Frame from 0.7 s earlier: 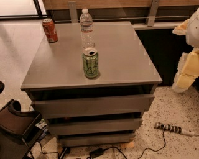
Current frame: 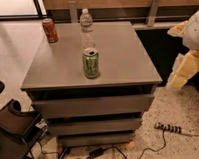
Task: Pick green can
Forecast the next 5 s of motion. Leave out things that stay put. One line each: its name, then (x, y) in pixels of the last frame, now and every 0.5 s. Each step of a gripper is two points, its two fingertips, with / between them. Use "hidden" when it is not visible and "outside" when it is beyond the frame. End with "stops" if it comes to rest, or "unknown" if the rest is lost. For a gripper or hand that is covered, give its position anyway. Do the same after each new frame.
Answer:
robot gripper: (169, 88)/(169, 32) (147, 84)/(151, 34) (126, 78)/(135, 34) (117, 76)/(129, 34) (109, 75)/(122, 35) (101, 74)/(114, 38) (96, 75)/(108, 40) (92, 71)/(102, 45) (88, 68)/(96, 50) (86, 66)/(92, 53) (85, 66)/(91, 53)

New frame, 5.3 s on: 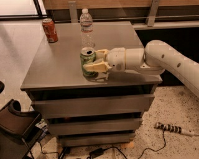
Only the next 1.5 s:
green soda can: (89, 62) (88, 52) (88, 42) (88, 35)
robot gripper: (84, 66)/(90, 53) (84, 57)/(90, 43) (83, 47)/(90, 33) (83, 41)/(90, 26)

